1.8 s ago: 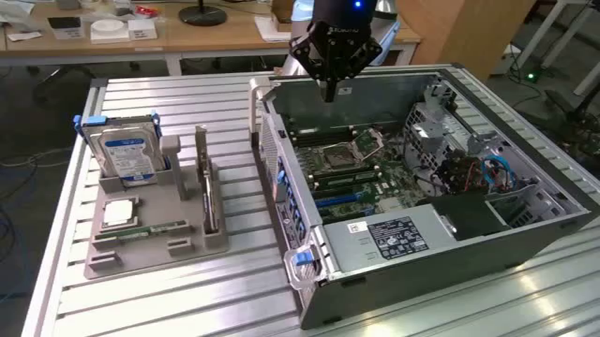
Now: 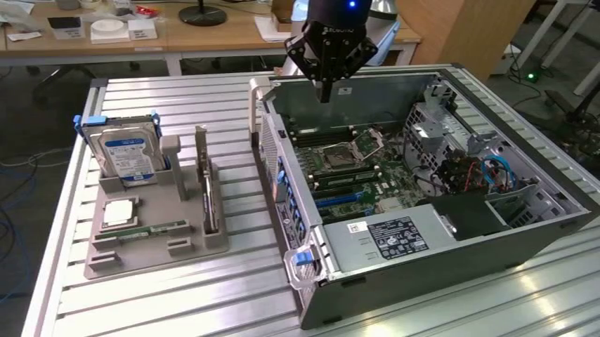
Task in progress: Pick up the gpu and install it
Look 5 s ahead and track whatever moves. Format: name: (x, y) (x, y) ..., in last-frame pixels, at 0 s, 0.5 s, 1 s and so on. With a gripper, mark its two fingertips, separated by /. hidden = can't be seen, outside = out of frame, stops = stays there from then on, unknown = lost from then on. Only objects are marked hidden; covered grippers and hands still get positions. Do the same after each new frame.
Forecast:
gripper: (322, 99)/(322, 99) (320, 99)/(319, 100) (317, 100)/(317, 100) (314, 100)/(314, 100) (311, 100)/(311, 100) (309, 100)/(309, 101) (307, 101)/(307, 101) (305, 101)/(305, 101) (303, 101)/(302, 101) (300, 101)/(300, 101) (297, 102)/(297, 102)

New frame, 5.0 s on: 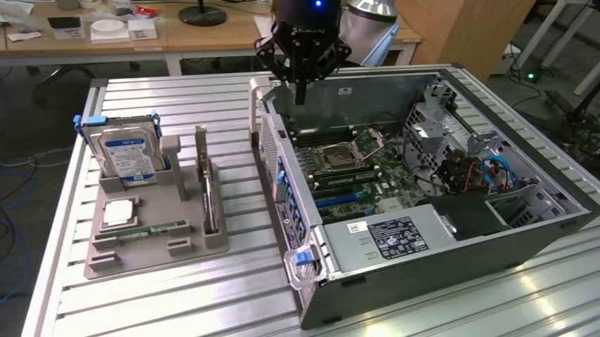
gripper: (297, 102)/(297, 102) (295, 102)/(294, 102) (292, 102)/(291, 102) (289, 102)/(289, 102) (286, 103)/(286, 103) (284, 103)/(283, 103) (281, 103)/(280, 103) (278, 103)/(278, 103) (274, 104)/(274, 104) (270, 104)/(269, 104) (266, 104)/(265, 104)

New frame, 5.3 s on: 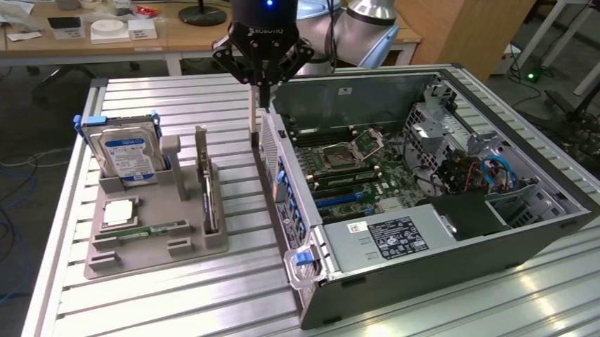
gripper: (263, 105)/(263, 105) (259, 105)/(259, 105) (256, 105)/(255, 105) (252, 106)/(251, 106) (248, 106)/(248, 106) (244, 106)/(243, 106) (239, 107)/(238, 107) (232, 107)/(232, 107) (226, 108)/(225, 108) (219, 109)/(219, 109) (213, 109)/(212, 110)

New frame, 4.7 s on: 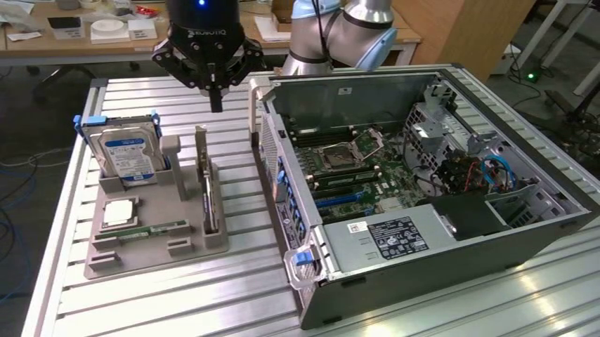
gripper: (216, 109)/(216, 109) (210, 110)/(210, 110) (203, 110)/(203, 110) (197, 111)/(196, 111) (190, 112)/(190, 112) (186, 112)/(185, 112) (186, 112)/(185, 112) (186, 112)/(185, 112) (188, 112)/(183, 112) (195, 112)/(176, 113) (202, 110)/(168, 112)

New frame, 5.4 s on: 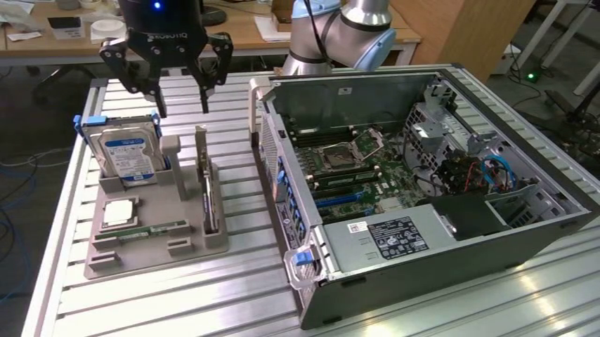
gripper: (204, 110)/(165, 114) (204, 114)/(166, 118) (205, 120)/(168, 124) (206, 125)/(169, 129) (207, 129)/(170, 133) (207, 132)/(171, 136) (207, 136)/(172, 141) (208, 140)/(173, 145) (209, 144)/(174, 149) (209, 147)/(175, 152) (210, 149)/(175, 154)

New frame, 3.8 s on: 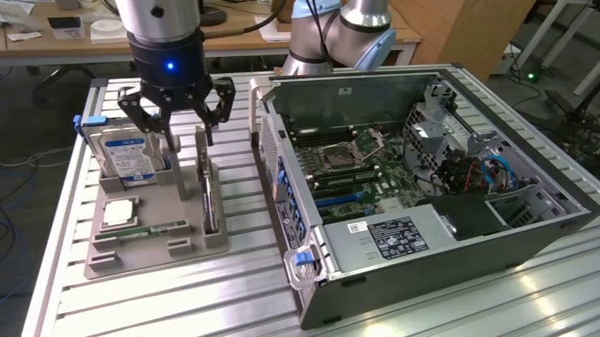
gripper: (208, 143)/(174, 148) (209, 146)/(175, 151) (209, 148)/(175, 153) (210, 151)/(176, 156) (213, 151)/(179, 156) (214, 152)/(180, 157) (215, 154)/(181, 159) (215, 155)/(182, 160) stops

